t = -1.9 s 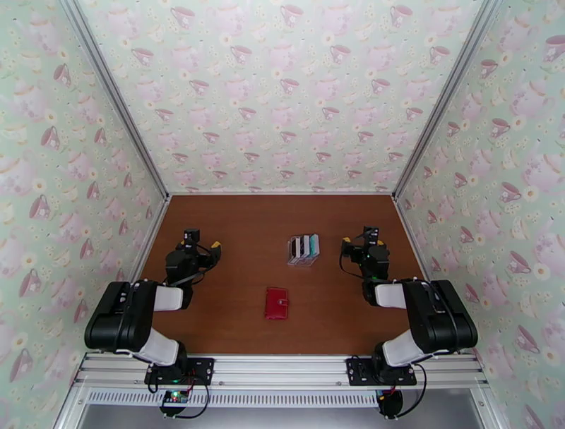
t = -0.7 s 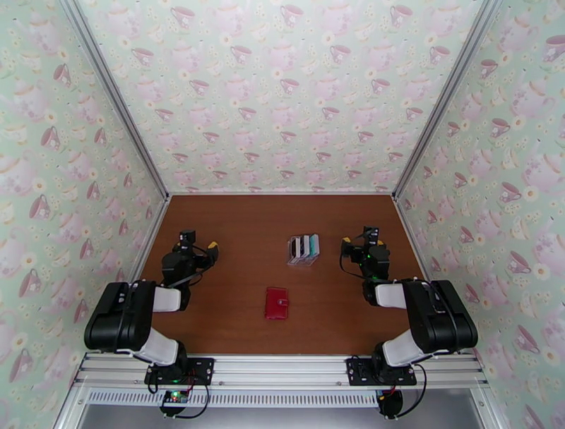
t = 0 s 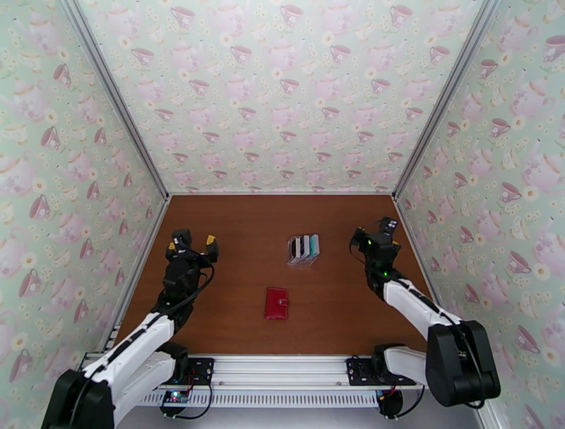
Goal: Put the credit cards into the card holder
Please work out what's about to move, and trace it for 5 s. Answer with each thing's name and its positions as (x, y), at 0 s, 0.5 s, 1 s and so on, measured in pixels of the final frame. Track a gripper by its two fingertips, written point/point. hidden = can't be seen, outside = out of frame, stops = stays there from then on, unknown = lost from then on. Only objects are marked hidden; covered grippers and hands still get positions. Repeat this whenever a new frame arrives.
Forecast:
left gripper: (173, 243)/(210, 236) (211, 257)/(238, 252) (243, 285)/(252, 277) (257, 298)/(261, 294) (265, 306)/(267, 303) stops
right gripper: (362, 229)/(393, 241) (340, 244)/(369, 252) (297, 287)/(322, 291) (282, 297)/(306, 299) (272, 303)/(296, 303) (270, 304)/(293, 304) (269, 304)/(291, 304) (268, 304)/(290, 304) stops

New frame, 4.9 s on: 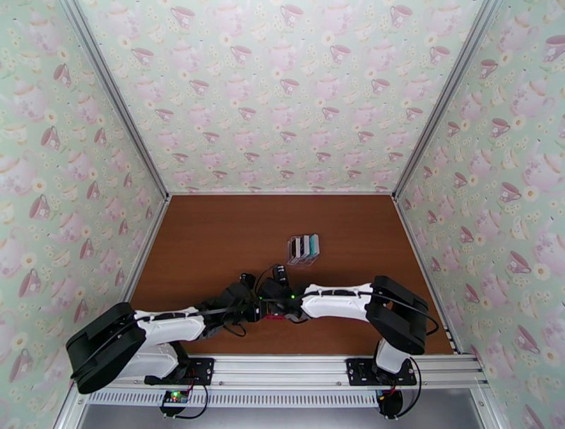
right gripper: (268, 303)/(287, 303) (269, 302)/(286, 302) (274, 300)/(287, 301) (279, 299)/(288, 301) (282, 298)/(287, 300) (284, 296)/(287, 298) (290, 299)/(293, 300) (297, 301)/(299, 303) (299, 303)/(305, 304) (294, 298)/(305, 301) (292, 296)/(303, 299)

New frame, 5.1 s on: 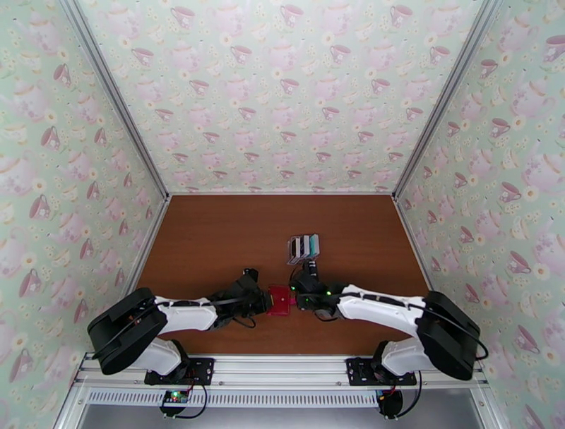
left gripper: (273, 299)/(272, 297) (273, 299)/(272, 297) (272, 299)/(272, 297) (270, 300)/(270, 297) (271, 300)/(270, 297) (273, 299)/(272, 296) (274, 299)/(274, 296) (273, 299)/(272, 297) (269, 299)/(268, 296) (265, 297)/(264, 294) (261, 296)/(260, 292)
right gripper: (292, 296)/(303, 298) (285, 297)/(291, 299) (281, 298)/(286, 299) (282, 299)/(286, 300) (281, 298)/(284, 299) (282, 298)/(284, 299) (282, 298)/(284, 299) (279, 296)/(281, 297) (277, 295)/(279, 296) (274, 294)/(276, 295) (270, 292)/(272, 293)

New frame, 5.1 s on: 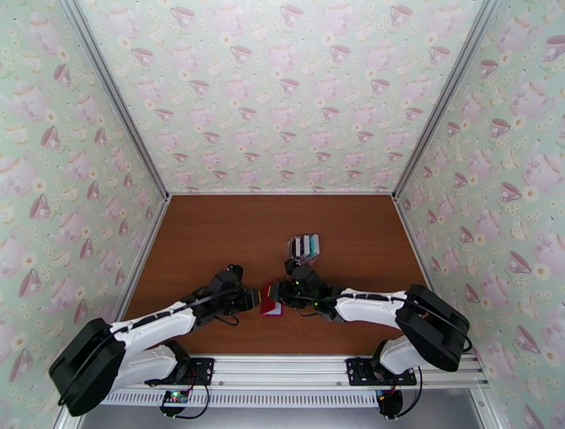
left gripper: (260, 296)/(260, 292) (254, 295)/(253, 291) (251, 297)/(250, 294) (252, 304)/(252, 301) (249, 305)/(249, 301) (250, 301)/(250, 298) (251, 300)/(251, 297) (252, 302)/(252, 298) (254, 303)/(254, 299) stops
right gripper: (268, 291)/(270, 292) (259, 292)/(260, 292) (256, 290)/(258, 290) (253, 288)/(255, 288) (251, 288)/(252, 288) (252, 288)/(254, 288) (257, 290)/(259, 290) stops

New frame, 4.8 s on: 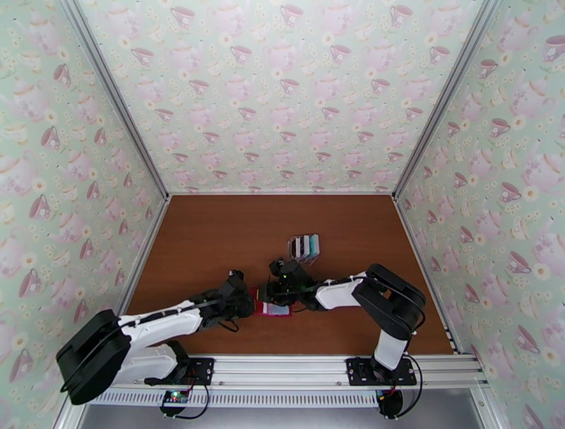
left gripper: (256, 304)/(256, 300) (259, 298)/(259, 295) (261, 296)/(261, 293) (264, 294)/(264, 291) (266, 295)/(266, 291) (265, 299)/(265, 296) (264, 303)/(264, 301) (265, 304)/(265, 302) (268, 303)/(268, 300) (271, 301)/(271, 298) (275, 300)/(274, 297)
right gripper: (257, 295)/(259, 295) (259, 291)/(261, 291) (265, 290)/(266, 290) (271, 289)/(273, 289) (277, 288)/(279, 288) (279, 287)/(280, 287) (279, 286)/(281, 286) (279, 285)/(281, 285) (278, 286)/(280, 286) stops

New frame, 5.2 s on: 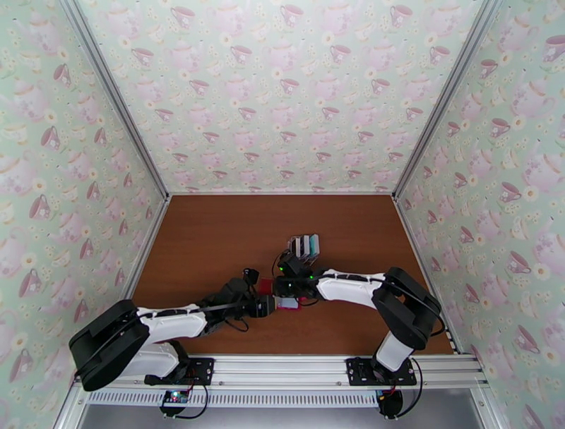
left gripper: (275, 300)/(275, 297) (275, 300)/(274, 297) (275, 299)/(274, 296) (270, 298)/(269, 296) (272, 299)/(271, 296) (271, 300)/(270, 298) (272, 302)/(271, 300) (269, 299)/(268, 296) (269, 286)/(268, 284) (278, 267)/(278, 264) (287, 256)/(286, 252)
right gripper: (273, 287)/(275, 287) (271, 287)/(273, 287) (269, 286)/(271, 286) (269, 286)/(271, 286) (270, 284)/(272, 284) (266, 286)/(268, 286) (264, 288)/(266, 288) (263, 287)/(265, 287) (269, 279)/(271, 279) (286, 264)/(288, 264) (298, 254)/(301, 254)

